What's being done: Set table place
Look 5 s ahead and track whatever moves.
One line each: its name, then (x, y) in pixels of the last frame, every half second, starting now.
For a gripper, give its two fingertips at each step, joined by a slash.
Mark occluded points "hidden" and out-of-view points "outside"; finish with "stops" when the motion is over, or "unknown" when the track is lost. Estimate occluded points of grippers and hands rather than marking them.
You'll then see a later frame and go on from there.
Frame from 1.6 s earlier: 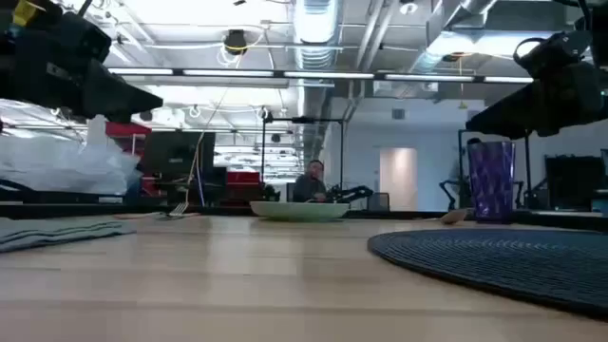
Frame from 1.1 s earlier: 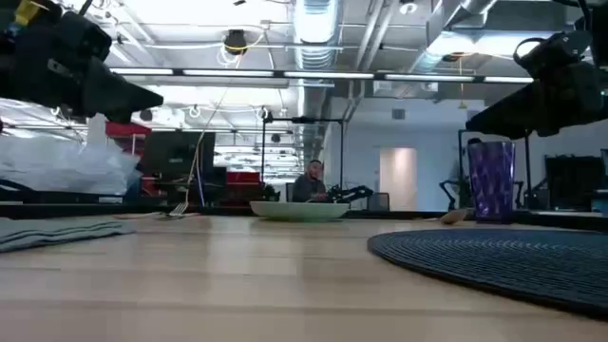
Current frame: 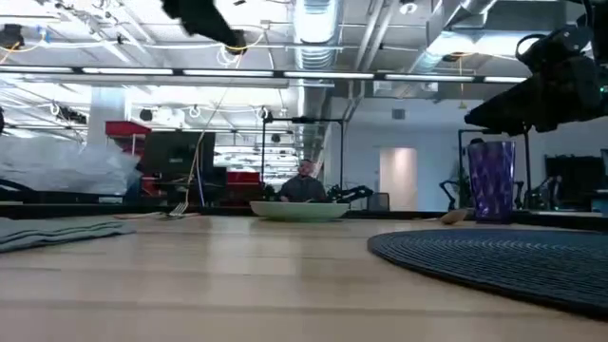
dark round woven placemat: (561, 264) (561, 264) (561, 264) (552, 264) (530, 264) (508, 264) (443, 260) (438, 256) (464, 257) (470, 257) (471, 257)
left gripper: (242, 48)/(244, 45) (307, 99)/(311, 94) (372, 149)/(378, 144) (399, 188)/(405, 183) (366, 209)/(372, 205) (334, 230)/(340, 227) (274, 229)/(280, 228) (286, 218)/(291, 216) (303, 164)/(308, 161) (302, 83)/(306, 80) (298, 56)/(302, 52)
right gripper: (465, 121)/(465, 117) (465, 121)/(465, 117) (465, 121)/(465, 117) (464, 118)/(465, 113) (463, 111)/(465, 104) (462, 105)/(465, 95) (462, 104)/(465, 93) (462, 104)/(465, 93) (460, 115)/(464, 106) (458, 135)/(460, 128) (465, 162)/(466, 156)

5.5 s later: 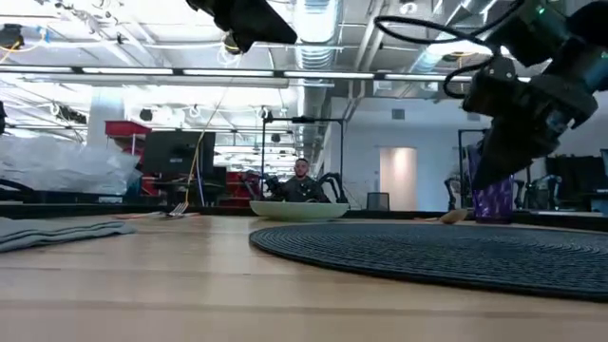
dark round woven placemat: (471, 257) (471, 257) (471, 257) (469, 257) (464, 258) (451, 258) (438, 257) (429, 258) (424, 256) stops
left gripper: (294, 43)/(296, 38) (297, 34)/(299, 29) (297, 31)/(300, 27) (297, 27)/(300, 23) (296, 23)/(299, 18) (295, 21)/(298, 16) (295, 19)/(297, 14) (295, 18)/(297, 14) (294, 17)/(297, 12) (296, 13)/(299, 8) (295, 27)/(298, 23)
right gripper: (474, 191)/(474, 185) (485, 201)/(488, 196) (514, 220)/(523, 216) (490, 230)/(499, 224) (459, 232)/(472, 228) (425, 230)/(448, 226) (393, 222)/(423, 221) (377, 228)/(412, 226) (367, 227)/(405, 225) (361, 225)/(400, 221) (361, 148)/(395, 161)

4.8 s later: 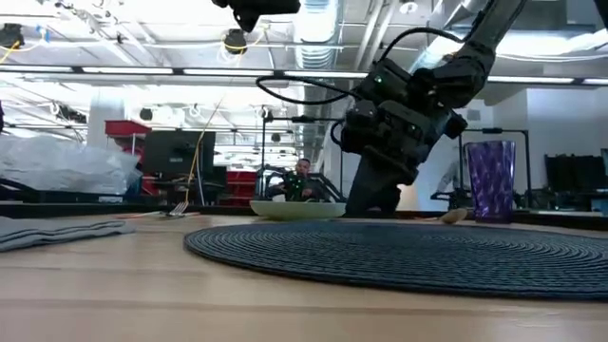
light green plate: (299, 210) (299, 210) (299, 210) (299, 210) (299, 210) (301, 208) (296, 201) (318, 174) (347, 166) (377, 171) (402, 194)
left gripper: (297, 10)/(299, 6) (282, 62)/(286, 59) (244, 142)/(249, 138) (270, 175)/(275, 171) (276, 200)/(284, 194) (274, 211)/(280, 203) (272, 202)/(278, 195) (290, 172)/(295, 165) (303, 160)/(309, 153) (316, 165)/(323, 156) (319, 174)/(331, 166)
right gripper: (348, 217)/(389, 215) (381, 80)/(408, 104) (408, 87)/(432, 99) (418, 106)/(438, 108) (423, 114)/(441, 112) (423, 115)/(441, 113) (433, 109)/(450, 107) (481, 98)/(500, 98) (501, 88)/(525, 92) (492, 90)/(517, 93) (487, 91)/(514, 93)

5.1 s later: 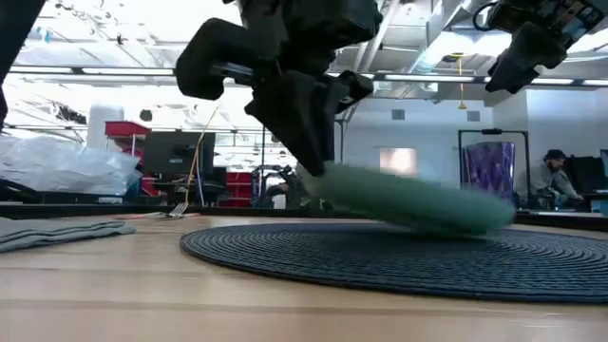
light green plate: (407, 199) (396, 219) stops
gray cloth napkin: (40, 233) (40, 233) (40, 233) (40, 233) (40, 233) (40, 233) (52, 235) (80, 228) (121, 209) (92, 205) (59, 208)
left gripper: (318, 176)/(332, 168) (318, 160)/(340, 155) (228, 118)/(236, 116) (81, 125)/(107, 134) (44, 179)/(72, 184) (7, 232)/(37, 233) (45, 243)/(59, 242) (148, 211)/(156, 209) (163, 149)/(171, 146) (101, 145)/(108, 140) (38, 163)/(47, 157)
right gripper: (486, 90)/(513, 92) (485, 89)/(512, 91) (486, 91)/(513, 91) (486, 91)/(513, 91) (489, 81)/(514, 90) (491, 70)/(516, 89) stops

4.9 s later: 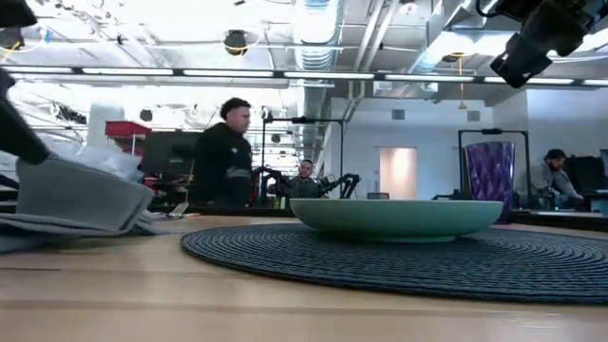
gray cloth napkin: (63, 207) (42, 214) stops
left gripper: (38, 163)/(47, 157) outside outside (23, 31)/(31, 25) (34, 22)/(39, 16) (36, 15)/(41, 10) (39, 12)/(44, 7) (39, 12)/(44, 7) (54, 37)/(59, 31) (111, 81)/(117, 75) (152, 126)/(162, 122)
right gripper: (491, 66)/(516, 87) (492, 66)/(519, 88) (444, 61)/(478, 81) (359, 105)/(377, 117) (283, 88)/(312, 113) (239, 126)/(271, 123) (167, 146)/(182, 147) (134, 139)/(143, 141) (161, 167)/(169, 168) (257, 139)/(272, 148) (359, 32)/(377, 42)

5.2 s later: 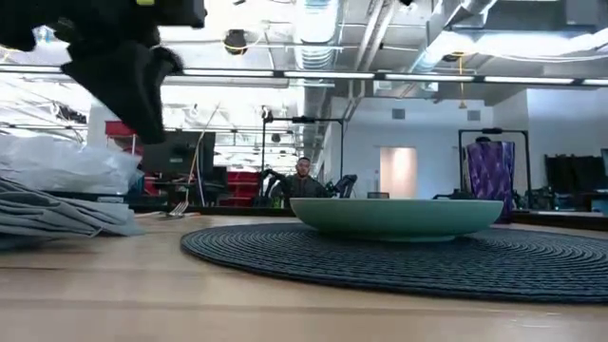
gray cloth napkin: (40, 214) (40, 214) (42, 207) (45, 201) (47, 195) (40, 198) (33, 200) (28, 213) (30, 222) stops
left gripper: (152, 143)/(164, 141) (106, 204)/(130, 199) (103, 189)/(121, 185) (99, 174)/(112, 171) (95, 160)/(104, 157) (70, 151)/(78, 148) (44, 142)/(52, 139) (28, 157)/(40, 153) (60, 182)/(74, 177) (99, 197)/(110, 192) (127, 204)/(138, 200)
right gripper: (391, 0)/(407, 5) (404, 0)/(421, 10) outside outside outside outside outside outside outside outside outside

